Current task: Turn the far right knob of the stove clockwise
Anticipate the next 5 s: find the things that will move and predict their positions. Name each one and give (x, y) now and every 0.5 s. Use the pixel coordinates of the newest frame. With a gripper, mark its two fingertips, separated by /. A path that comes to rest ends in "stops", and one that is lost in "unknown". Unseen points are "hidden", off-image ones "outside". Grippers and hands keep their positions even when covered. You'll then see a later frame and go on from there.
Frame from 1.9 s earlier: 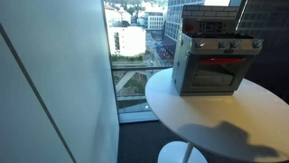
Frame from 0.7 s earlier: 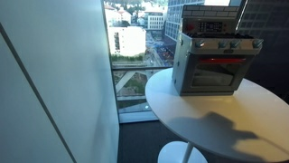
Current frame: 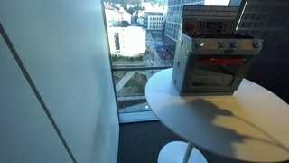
gripper: outside outside/(284, 23) outside/(277, 24) outside/(276, 26) outside/(275, 27) outside/(271, 29) (287, 40)/(266, 32) (279, 45)/(259, 37) (272, 45)/(254, 36) (269, 45)/(253, 37) (266, 45)/(254, 39)

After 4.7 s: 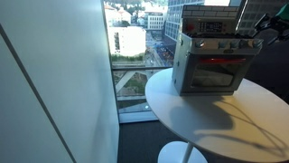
gripper: (267, 45)/(253, 38) (264, 45)/(255, 40) (263, 45)/(255, 41) (262, 45)/(256, 41) (261, 44)/(256, 42) (260, 44)/(257, 42) (260, 44)/(257, 42) (260, 44)/(258, 42) (259, 44)/(258, 42) (259, 44)/(258, 42) (267, 43)/(262, 34)

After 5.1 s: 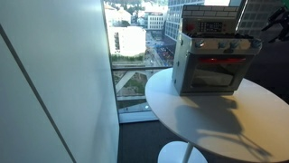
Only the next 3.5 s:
gripper: (269, 43)/(263, 32) (276, 43)/(265, 28) (287, 43)/(271, 29) outside/(280, 33) outside/(286, 37) outside outside outside

